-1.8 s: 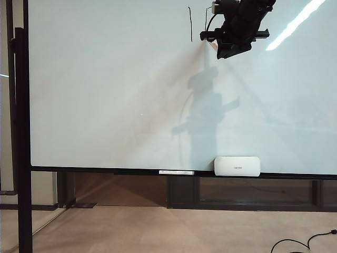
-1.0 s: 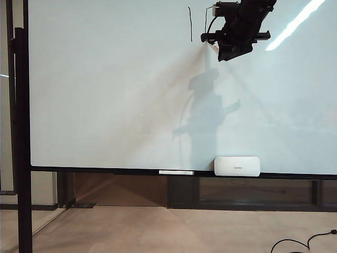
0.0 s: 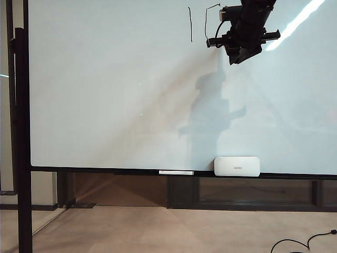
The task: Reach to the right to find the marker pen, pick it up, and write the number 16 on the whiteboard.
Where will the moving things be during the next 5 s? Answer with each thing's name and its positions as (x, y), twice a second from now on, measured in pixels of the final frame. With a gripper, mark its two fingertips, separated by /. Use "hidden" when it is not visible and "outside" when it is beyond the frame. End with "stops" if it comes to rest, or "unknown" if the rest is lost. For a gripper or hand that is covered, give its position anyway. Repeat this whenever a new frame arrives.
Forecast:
black-tipped white marker pen: (229, 53) (229, 51) (229, 48) (227, 40) (227, 38) (227, 38) (222, 38) (219, 33) (217, 27) hidden hidden
robot's right gripper: (232, 63)/(237, 62) (232, 60)/(237, 60) (231, 58)/(236, 57) (229, 49)/(234, 49) (229, 47)/(234, 47) (229, 48)/(234, 48) (223, 48)/(228, 48) (217, 45)/(222, 45) (221, 23)/(226, 23) outside outside

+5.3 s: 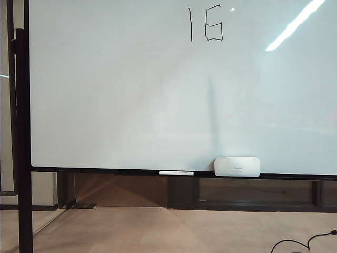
black-tipped white marker pen: hidden hidden hidden hidden hidden hidden (333, 26) (330, 52) (325, 78) (326, 81) (326, 81)

